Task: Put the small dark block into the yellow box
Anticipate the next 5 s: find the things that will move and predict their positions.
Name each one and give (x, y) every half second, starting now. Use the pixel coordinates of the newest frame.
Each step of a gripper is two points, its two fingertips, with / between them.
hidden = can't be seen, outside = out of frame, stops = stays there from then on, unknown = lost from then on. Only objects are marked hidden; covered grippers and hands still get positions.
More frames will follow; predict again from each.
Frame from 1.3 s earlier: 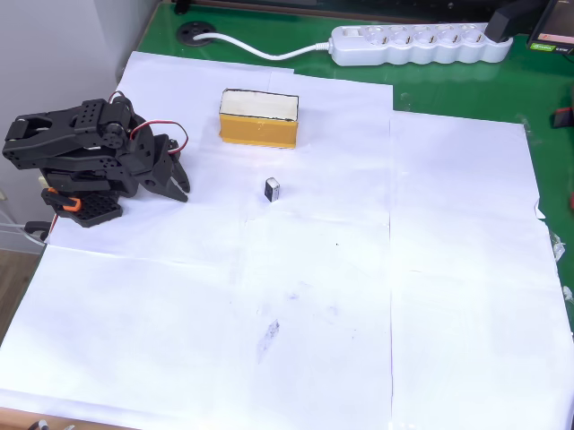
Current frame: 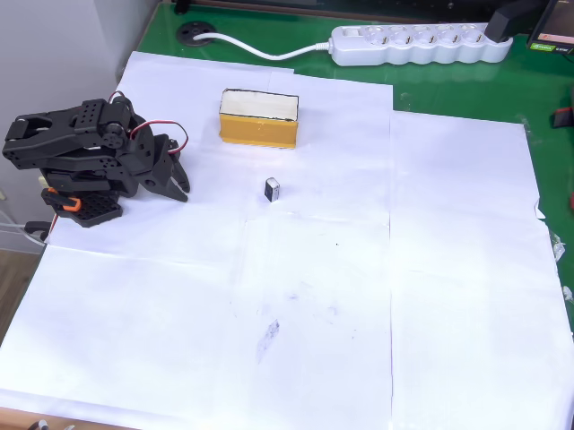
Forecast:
black robot gripper: (187, 201)/(189, 192) (187, 201)/(189, 192) (184, 197)/(186, 189) (193, 192)/(195, 184) (229, 196)/(229, 183) (264, 199)/(263, 182) (274, 199)/(272, 181) stops

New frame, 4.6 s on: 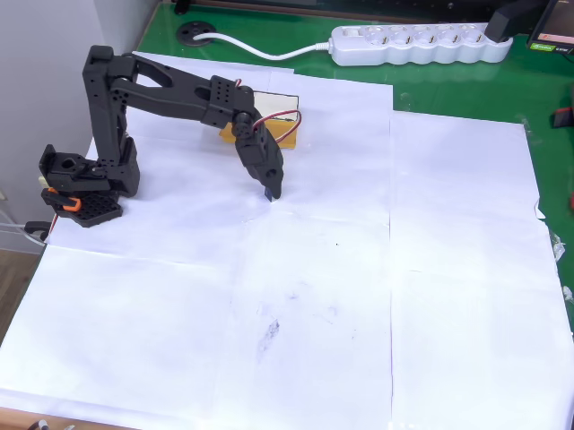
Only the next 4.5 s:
small dark block: (272, 189) (272, 191) (274, 187) (276, 120) (260, 81) (254, 90) (257, 103) (253, 109) (252, 112) (251, 114)
black robot gripper: (277, 198)/(276, 180) (277, 197)/(276, 183) (277, 192)/(277, 181) (278, 123)/(278, 114) (262, 83)/(262, 74) (257, 93)/(257, 84) (260, 103)/(261, 92) (251, 109)/(252, 89) (231, 125)/(233, 91) (216, 137)/(218, 92)

